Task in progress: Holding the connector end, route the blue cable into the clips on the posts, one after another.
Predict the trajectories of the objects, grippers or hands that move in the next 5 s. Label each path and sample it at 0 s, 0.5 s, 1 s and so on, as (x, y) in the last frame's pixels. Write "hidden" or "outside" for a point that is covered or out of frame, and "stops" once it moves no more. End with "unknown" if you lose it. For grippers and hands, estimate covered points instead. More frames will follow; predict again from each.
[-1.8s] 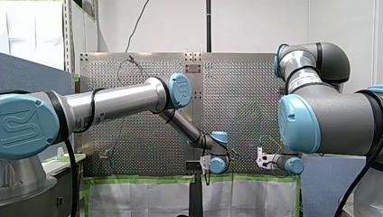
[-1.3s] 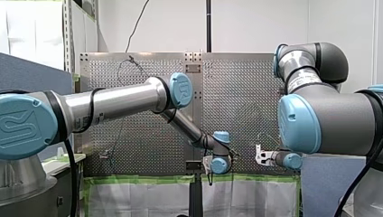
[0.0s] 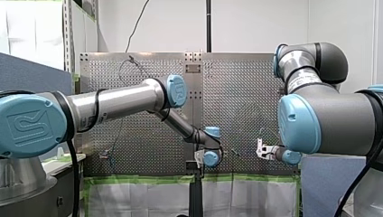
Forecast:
robot's left gripper: (221, 150) (221, 151) (222, 156) (226, 156) (228, 161) (233, 160) (237, 156) stops

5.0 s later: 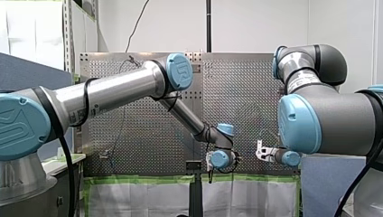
robot's left gripper: (237, 158) (232, 162) (233, 151) (229, 137) (221, 130) (218, 121) (207, 113) (199, 107) (190, 103) (175, 98) (171, 101)
robot's right gripper: (265, 152) (265, 152) (266, 152) (266, 152) (265, 152) (265, 152) (265, 152) (268, 153) (273, 143) (272, 128) (270, 120)

